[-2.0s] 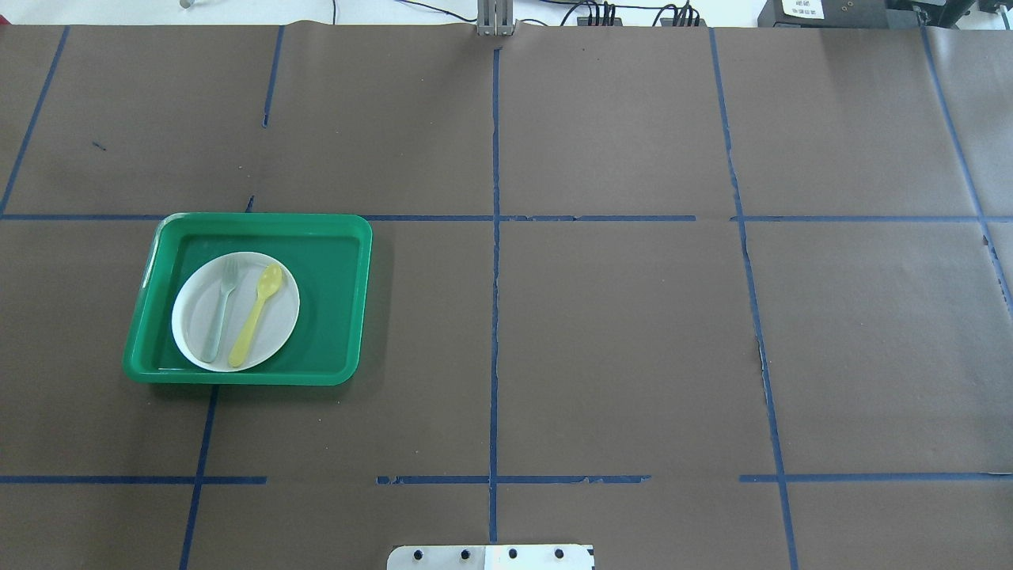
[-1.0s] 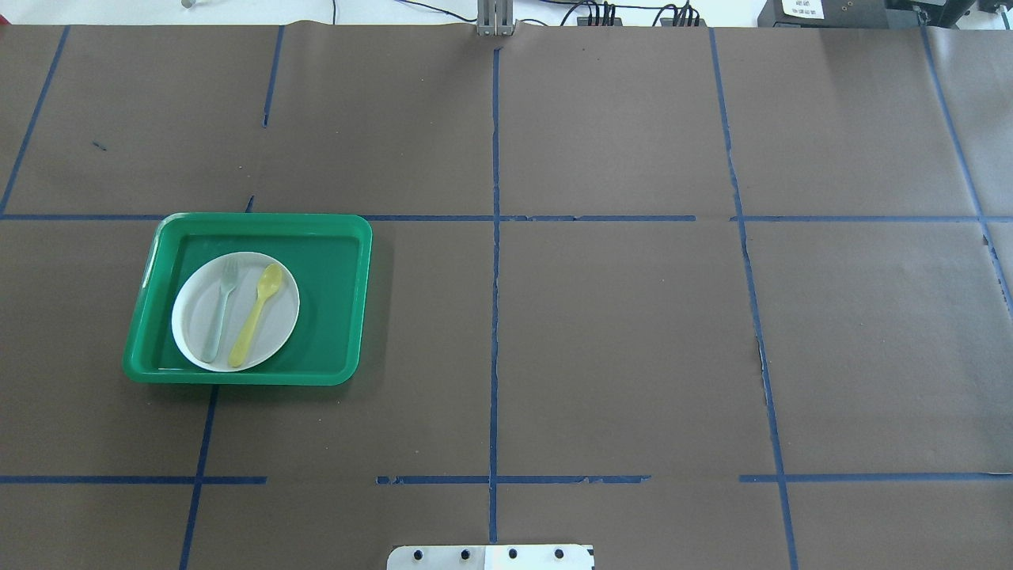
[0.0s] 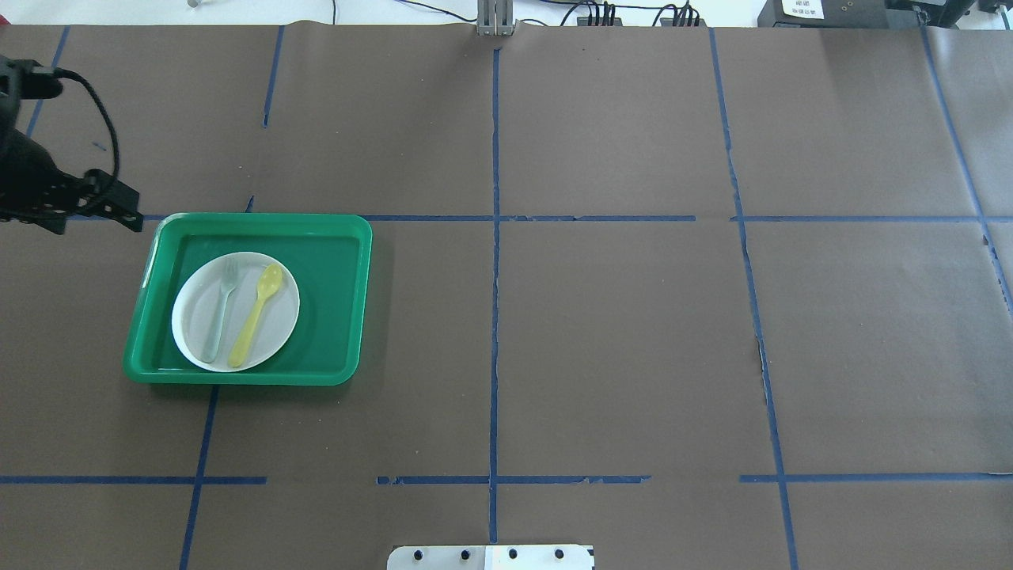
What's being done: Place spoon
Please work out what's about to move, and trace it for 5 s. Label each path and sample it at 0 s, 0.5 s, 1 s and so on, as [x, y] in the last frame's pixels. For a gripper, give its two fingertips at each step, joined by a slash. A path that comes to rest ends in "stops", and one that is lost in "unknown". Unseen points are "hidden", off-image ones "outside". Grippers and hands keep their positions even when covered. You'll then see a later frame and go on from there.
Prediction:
yellow plastic spoon: [256, 312] [256, 312] [256, 312] [256, 312] [256, 312] [256, 310] [256, 309] [261, 306] [286, 300] [312, 295] [319, 296]
robot's left gripper: [67, 227]/[139, 226] [179, 265]/[244, 262] [208, 292]/[265, 289] [221, 304]/[268, 302] [232, 313]/[276, 312] [239, 314]/[276, 314] [247, 315]/[264, 315] [251, 310]/[261, 310] [251, 304]/[262, 305] [305, 298]/[316, 297] [317, 300]/[327, 299]

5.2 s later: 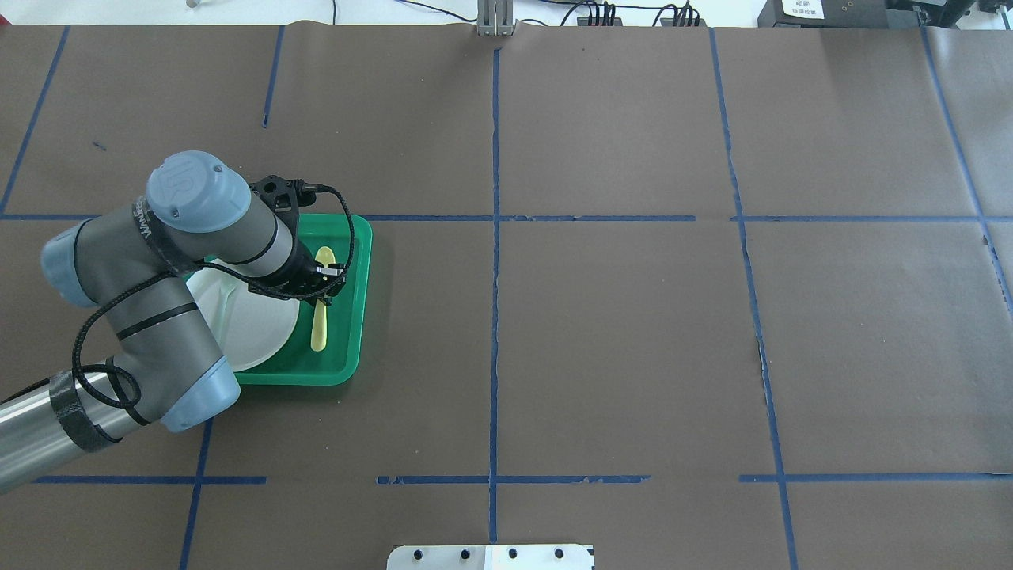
robot's left gripper: [317, 300]/[326, 299] [312, 300]/[329, 299] [304, 294]/[337, 292] [240, 231]/[299, 230] [88, 106]/[163, 121] outside outside outside outside outside outside

